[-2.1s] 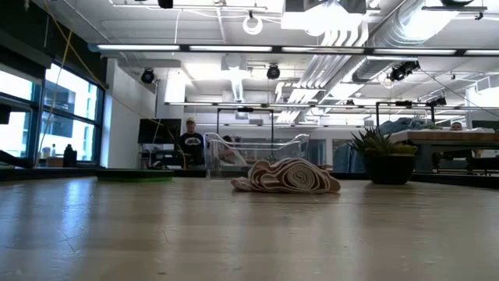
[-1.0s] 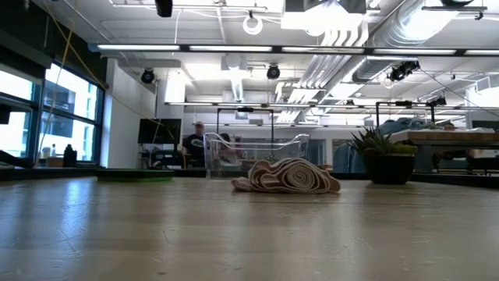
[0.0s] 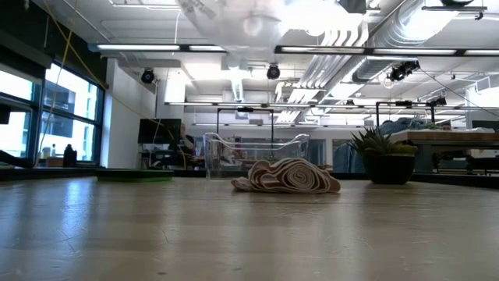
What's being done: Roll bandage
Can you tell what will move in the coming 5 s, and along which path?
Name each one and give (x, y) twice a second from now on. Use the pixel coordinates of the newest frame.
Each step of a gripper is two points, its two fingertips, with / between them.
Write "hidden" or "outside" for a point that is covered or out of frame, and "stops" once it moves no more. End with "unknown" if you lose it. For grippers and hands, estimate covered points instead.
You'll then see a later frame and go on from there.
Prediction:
clear plastic bag: (238, 17) (255, 16) (257, 9) (264, 13) (264, 12) (259, 12) (289, 16) (286, 14) (273, 11) stops

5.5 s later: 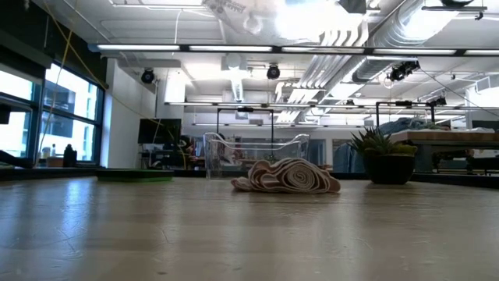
clear plastic bag: (269, 8) (251, 16) (254, 16) (257, 17) (257, 16) (257, 17) (255, 18) (246, 19) (228, 20) (170, 48) (100, 104)
robot's right gripper: outside outside outside outside outside outside outside outside outside outside outside/(359, 1)

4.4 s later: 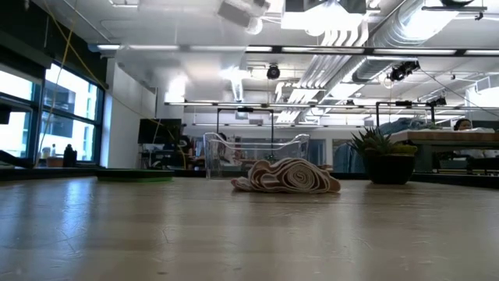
beige elastic bandage: (287, 176) (287, 176) (287, 176) (287, 176) (287, 176) (287, 176) (287, 176) (287, 176) (287, 176) (290, 175) (298, 172)
clear plastic bag: (187, 35) (109, 96) (66, 137) (86, 184) (90, 194) stops
robot's left gripper: outside outside (101, 72)/(98, 58) (116, 88)/(109, 64) (165, 89)/(171, 66) (205, 86)/(215, 61) (211, 80)/(223, 59) (197, 102)/(210, 87) (203, 134)/(216, 117) (214, 175)/(231, 158) (229, 191)/(247, 171)
robot's right gripper: outside outside outside/(353, 13) (358, 53)/(374, 63) (311, 106)/(332, 123) (309, 111)/(326, 126) (328, 101)/(355, 140) (334, 124)/(388, 151) (319, 133)/(368, 155) (313, 157)/(357, 185) (283, 156)/(323, 192)

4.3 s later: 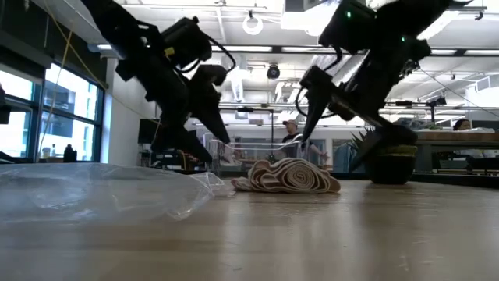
beige elastic bandage: (287, 176) (295, 173) (303, 170) (309, 166) (307, 163) (306, 160) (306, 160) (305, 157) (303, 141) (335, 144) (366, 148)
robot's left gripper: (212, 160)/(227, 142) (221, 188)/(239, 169) (241, 189)/(259, 167) (293, 179)/(308, 156) (291, 185)/(307, 163) (275, 167)/(291, 151) (278, 164)/(293, 150) (281, 165)/(296, 149) (264, 159)/(276, 141) (204, 116)/(211, 102) (199, 127)/(210, 110)
robot's right gripper: (304, 142)/(347, 170) (293, 153)/(334, 187) (278, 153)/(317, 191) (271, 144)/(308, 184) (273, 145)/(308, 185) (267, 136)/(301, 178) (266, 136)/(300, 177) (284, 159)/(288, 163) (280, 146)/(284, 151) (283, 110)/(285, 115) (327, 136)/(332, 140)

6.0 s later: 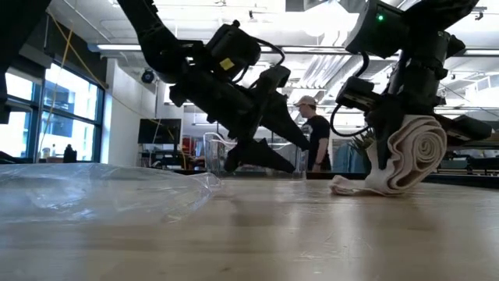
beige elastic bandage: (402, 158) (381, 151) (403, 154) (411, 155) (410, 155) (404, 158) (408, 162) (409, 170) (418, 164) (431, 150) (409, 157)
robot's left gripper: (294, 166)/(309, 146) (293, 187)/(310, 169) (295, 186)/(311, 167) (323, 159)/(330, 152) (324, 155)/(325, 154) (316, 165)/(316, 165) (313, 169)/(313, 169) (316, 165)/(316, 165) (321, 149)/(321, 149) (329, 141)/(329, 141) (339, 126)/(339, 126)
robot's right gripper: (384, 170)/(394, 174) (355, 154)/(366, 160) (389, 168)/(401, 172) (395, 170)/(404, 174) (392, 166)/(413, 174) (374, 155)/(404, 169) (392, 149)/(426, 163) (405, 154)/(439, 166) (426, 166)/(429, 167) (431, 133)/(434, 134) (405, 137)/(407, 137)

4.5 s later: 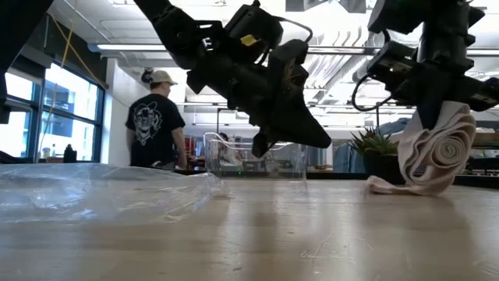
beige elastic bandage: (433, 150) (412, 156) (386, 169) (390, 173) (391, 174) (391, 174) (391, 174) (391, 174) (385, 172) (378, 169) (376, 167)
robot's left gripper: (328, 142)/(328, 142) (339, 125)/(339, 125) (338, 127)/(338, 127) (334, 122)/(334, 122) (324, 135)/(324, 135) (316, 140)/(316, 140) (318, 152)/(318, 152) (330, 172)/(330, 172) (341, 186)/(341, 186) (342, 186)/(342, 186) (351, 187)/(351, 187)
robot's right gripper: (431, 132)/(434, 133) (410, 138)/(412, 138) (363, 127)/(383, 136) (369, 102)/(390, 115) (466, 150)/outside (420, 153)/(446, 171) (436, 162)/(475, 186) (421, 164)/(453, 191) (392, 157)/(418, 187) (376, 136)/(396, 168) (371, 141)/(395, 173)

